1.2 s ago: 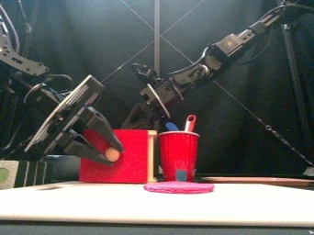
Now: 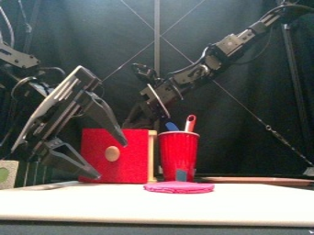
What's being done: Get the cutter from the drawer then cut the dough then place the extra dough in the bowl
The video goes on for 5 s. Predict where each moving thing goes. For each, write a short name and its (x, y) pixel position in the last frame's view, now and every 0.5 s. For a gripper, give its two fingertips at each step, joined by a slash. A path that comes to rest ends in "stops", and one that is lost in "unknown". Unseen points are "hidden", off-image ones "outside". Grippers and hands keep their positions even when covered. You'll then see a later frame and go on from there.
round metal cutter with handle: hidden hidden hidden hidden hidden hidden hidden hidden hidden (123, 107) (178, 91)
robot's left gripper: (92, 162)/(118, 132) (85, 115)/(95, 75) (89, 66)/(69, 37) (81, 41)/(60, 12) (82, 51)/(64, 29) (81, 60)/(65, 41) (81, 60)/(65, 41) (80, 61)/(64, 42) (80, 62)/(64, 44) (79, 66)/(64, 47) (80, 71)/(68, 53)
robot's right gripper: (130, 132)/(130, 132) (130, 132)/(130, 132) (125, 126)/(126, 126) (125, 107)/(130, 114) (125, 114)/(130, 120) (123, 127)/(126, 131) (120, 133)/(124, 135) (121, 136)/(123, 137) (116, 109)/(118, 112) (120, 82)/(123, 86) (189, 72)/(188, 78)

